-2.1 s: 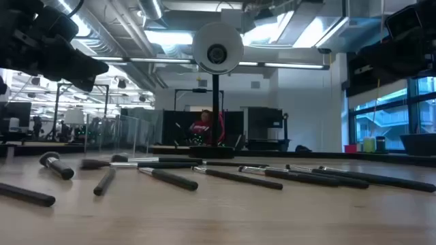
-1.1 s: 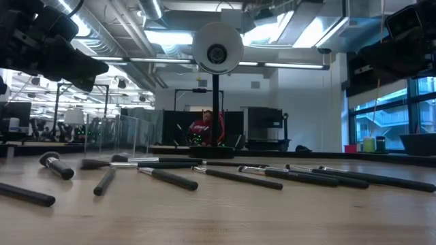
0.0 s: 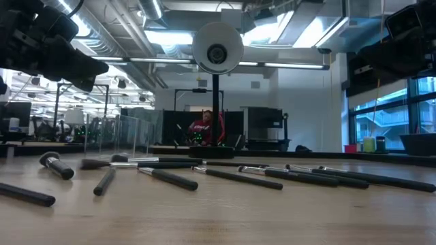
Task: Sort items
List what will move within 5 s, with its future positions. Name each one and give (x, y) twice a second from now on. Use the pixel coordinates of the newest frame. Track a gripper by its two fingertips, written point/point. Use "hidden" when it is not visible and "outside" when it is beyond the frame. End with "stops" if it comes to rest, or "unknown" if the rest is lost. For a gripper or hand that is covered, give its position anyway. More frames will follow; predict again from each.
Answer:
robot's left gripper: (107, 69)/(107, 68) (107, 68)/(106, 68) (111, 69)/(111, 69) (112, 67)/(112, 67) (117, 39)/(117, 39) (122, 63)/(122, 63) (122, 73)/(122, 73) (122, 76)/(122, 75) stops
robot's right gripper: (363, 55)/(362, 56) (363, 55)/(362, 56) (358, 24)/(356, 25) (322, 79)/(320, 84) (260, 70)/(259, 76) (213, 111)/(214, 111) (207, 154)/(208, 154) (206, 154)/(207, 154) (211, 167)/(212, 166) (217, 168)/(217, 167) (213, 165)/(213, 165)

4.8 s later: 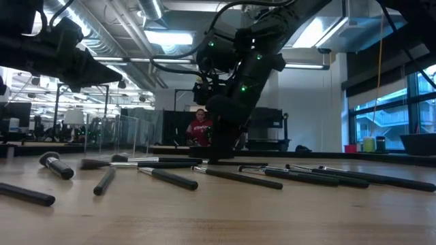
robot's right gripper: (215, 167)/(215, 167) (208, 162)/(208, 162) (207, 148)/(208, 148) (216, 124)/(218, 126) (199, 114)/(202, 116) (241, 123)/(243, 125) (241, 119)/(244, 122) (212, 149)/(215, 150) (210, 167)/(213, 167) (215, 168)/(216, 168) (216, 165)/(217, 165)

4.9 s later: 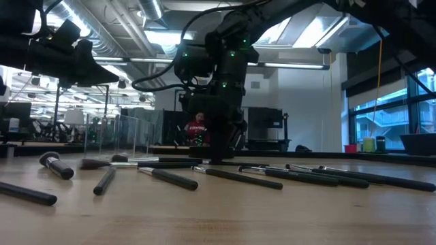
thin black makeup brush: (232, 163) (217, 151) (210, 159) (206, 163) (206, 163) (206, 163) (206, 163) (208, 163) (212, 162) (199, 147) (186, 149)
robot's left gripper: (118, 79)/(118, 79) (119, 81)/(119, 81) (117, 84)/(117, 84) (117, 85)/(117, 85) (117, 82)/(117, 82) (116, 83)/(116, 83) (118, 84)/(118, 84) (118, 85)/(118, 85) stops
robot's right gripper: (216, 167)/(217, 167) (202, 148)/(202, 148) (178, 129)/(178, 129) (262, 118)/(262, 118) (218, 119)/(217, 116) (182, 147)/(183, 144) (180, 153)/(182, 151) (185, 169)/(186, 167) (191, 171)/(192, 170) (186, 161)/(186, 160) (158, 113)/(158, 113)

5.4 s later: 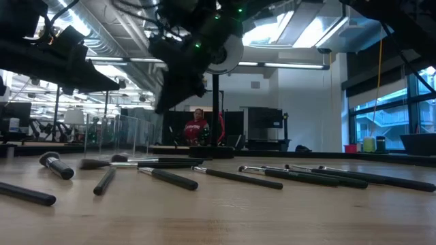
thin black makeup brush: (177, 161) (177, 161) (177, 161) (177, 161) (177, 161) (177, 161) (178, 161) (179, 161) (185, 161) (204, 162) (212, 162)
robot's right gripper: (159, 115)/(159, 115) (234, 135)/(233, 135) (226, 86)/(225, 86) (208, 118)/(208, 118) (185, 130)/(185, 129) (162, 136)/(163, 135) (157, 157)/(158, 156) (159, 162)/(160, 161) (168, 171)/(169, 170) (204, 176)/(204, 176) (205, 184)/(205, 184)

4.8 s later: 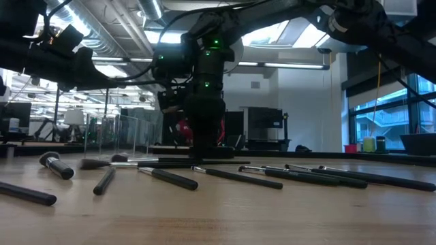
thin black makeup brush: (213, 162) (210, 162) (201, 112) (141, 74) (127, 89) (135, 110) (135, 126) (134, 132) stops
robot's right gripper: (204, 180)/(204, 180) (194, 164)/(194, 164) (184, 108)/(184, 108) (125, 56)/(126, 57) (124, 81)/(126, 81) (133, 97)/(134, 98) (145, 101)/(150, 102) (203, 93)/(205, 95) (204, 111)/(210, 114) (207, 130)/(213, 133) (102, 110)/(110, 120)

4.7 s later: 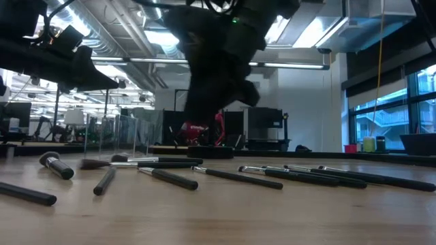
thick round-headed makeup brush: (57, 165) (57, 165) (57, 165) (57, 165) (57, 165) (57, 165) (84, 164) stops
slim black makeup brush: (105, 181) (105, 181) (105, 181) (105, 181) (105, 181) (105, 181) (165, 179) (162, 179) (188, 176) stops
medium black makeup brush: (168, 178) (168, 178) (168, 178) (168, 178) (168, 178) (168, 178) (176, 179) (174, 179) (202, 177) stops
angled black makeup brush: (8, 191) (8, 191) (8, 191) (8, 191) (8, 191) (8, 191) (15, 189) (67, 180) (106, 179) stops
robot's left gripper: (118, 86)/(118, 86) (118, 86)/(118, 86) (118, 86)/(118, 86) (115, 85)/(115, 85) (120, 93)/(120, 93) (118, 100)/(118, 100) (119, 93)/(119, 93) stops
robot's right gripper: (184, 120)/(191, 125) (104, 135)/(111, 140) (36, 70)/(46, 79) outside/(5, 115) outside/(13, 127) outside outside/(24, 176) (32, 201)/(49, 198) (111, 196)/(117, 195) (75, 167)/(88, 166) (39, 202)/(60, 196)

